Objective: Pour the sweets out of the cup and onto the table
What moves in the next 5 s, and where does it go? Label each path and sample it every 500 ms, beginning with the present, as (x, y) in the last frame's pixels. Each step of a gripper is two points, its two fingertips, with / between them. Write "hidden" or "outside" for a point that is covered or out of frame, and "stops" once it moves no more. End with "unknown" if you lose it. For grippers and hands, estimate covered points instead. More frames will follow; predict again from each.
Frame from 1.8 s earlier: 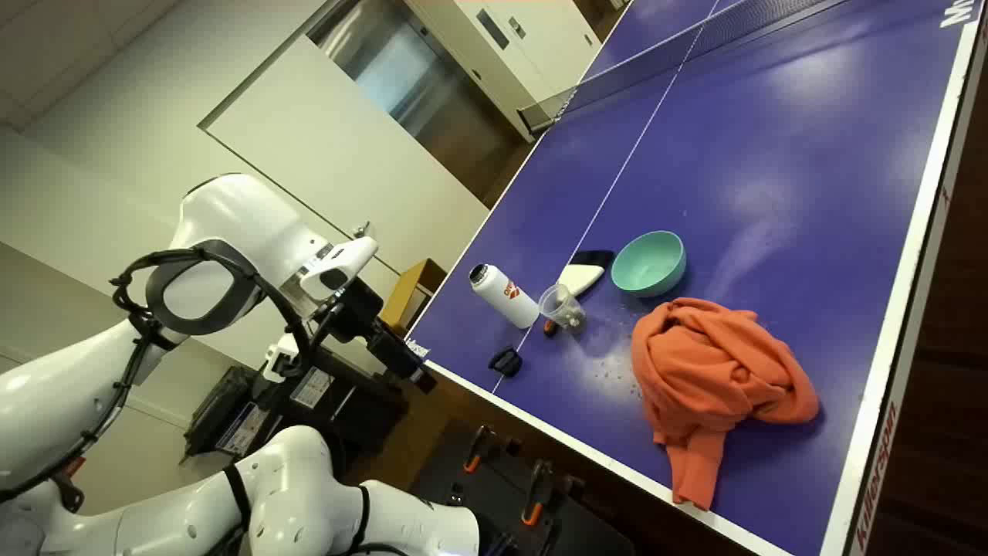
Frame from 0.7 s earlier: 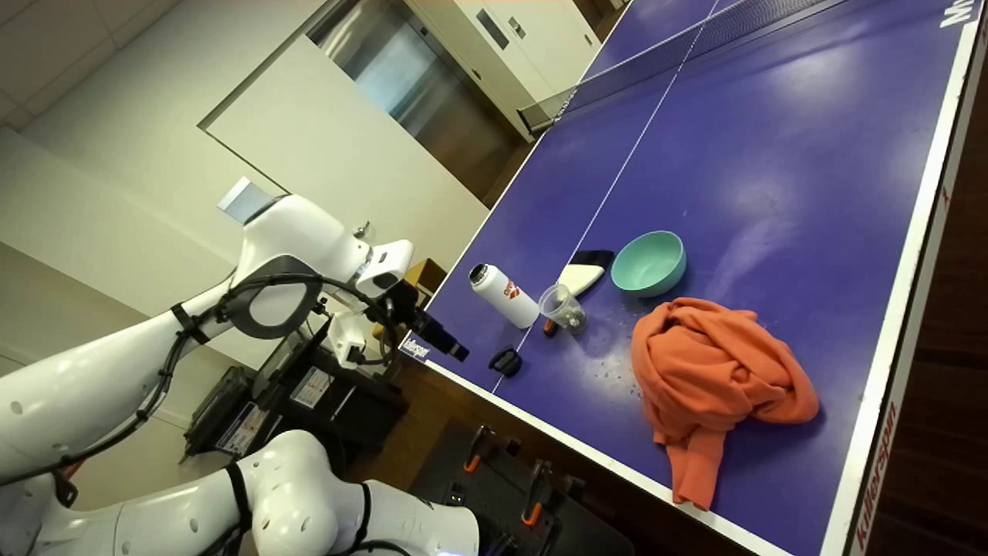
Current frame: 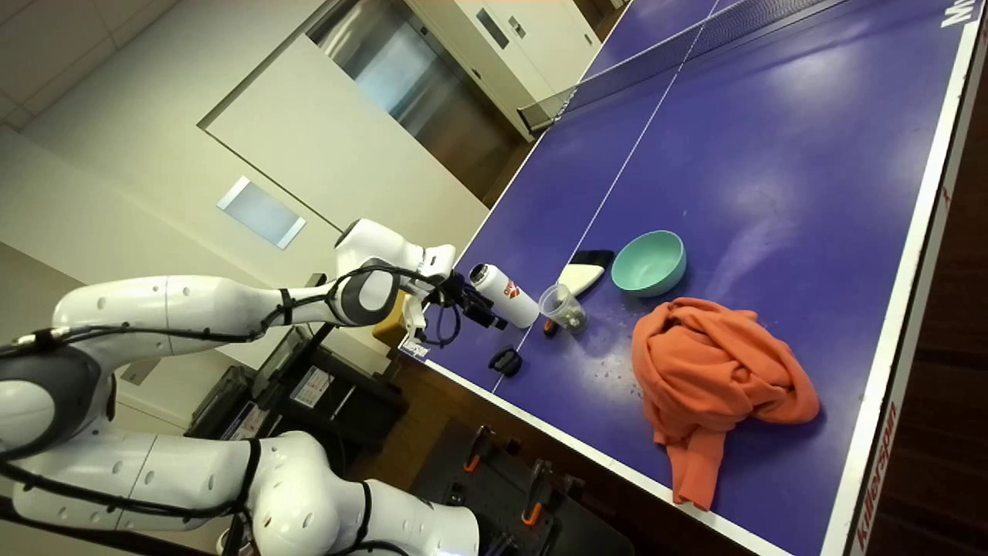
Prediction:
clear plastic cup: (562, 307) (562, 307) (562, 307) (562, 307) (562, 307) (564, 307) (567, 307) (568, 316) (570, 325) (574, 344) (577, 363)
small wrapped sweets: (570, 317) (570, 317) (570, 317) (570, 317) (570, 317) (572, 317) (574, 317) (578, 326) (581, 336) (583, 356) (585, 376)
gripper: (505, 323)/(491, 306) (515, 325)/(502, 308) (522, 319)/(509, 300) (539, 318)/(526, 300) (560, 319)/(547, 300) (569, 317)/(564, 309) (566, 310)/(566, 309) (572, 304)/(571, 303) (556, 317)/(556, 316) (548, 329)/(549, 330) (559, 344)/(560, 345)

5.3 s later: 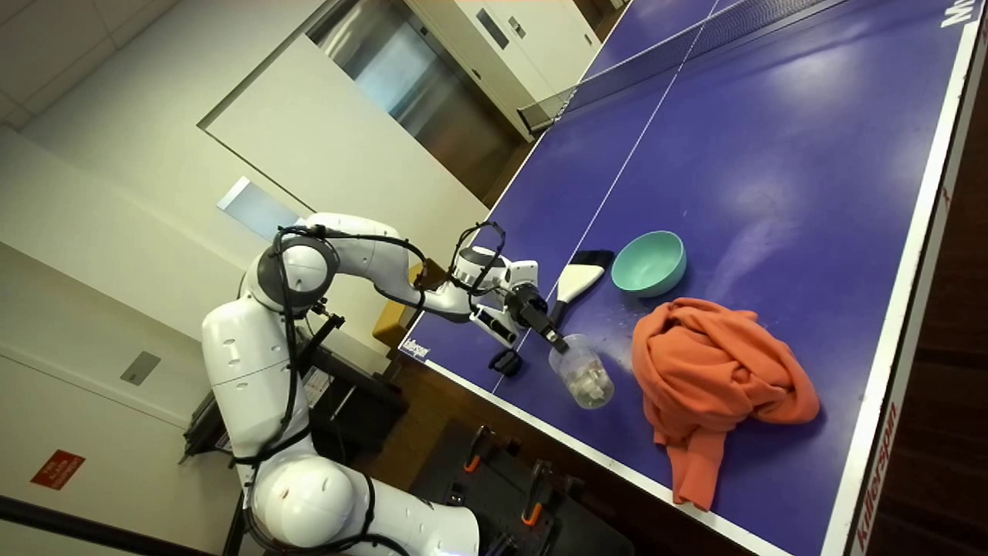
clear plastic cup: (580, 371) (578, 372) (576, 370) (571, 368) (566, 351) (554, 333) (544, 313) (556, 287) (560, 267) (560, 244) (563, 256)
small wrapped sweets: (588, 385) (586, 386) (592, 379) (607, 365) stops
gripper: (564, 349)/(565, 351) (564, 348)/(566, 350) (565, 347)/(566, 348) (562, 344)/(563, 346) (558, 329)/(559, 331) (544, 310)/(545, 311) (525, 291)/(527, 292) (547, 273)/(547, 272) (554, 261)/(554, 261) (555, 247)/(555, 247) (559, 256)/(558, 255)

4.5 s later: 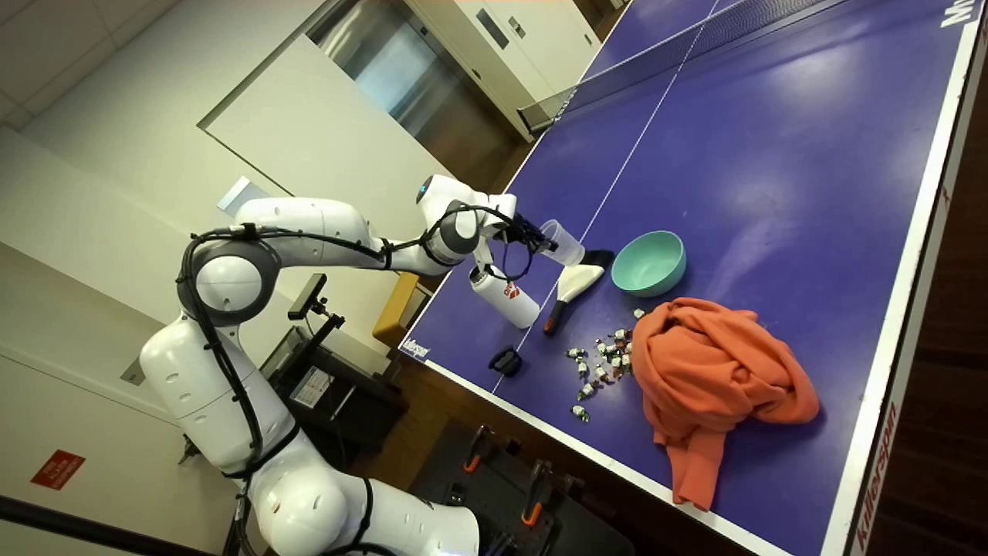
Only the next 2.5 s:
clear plastic cup: (560, 242) (563, 257) (567, 272) (570, 281) (573, 291) (576, 298)
gripper: (555, 246)/(554, 245) (559, 258)/(558, 257) (562, 276)/(561, 275) (565, 292)/(565, 291) (567, 299)/(566, 298) (564, 296)/(554, 283)

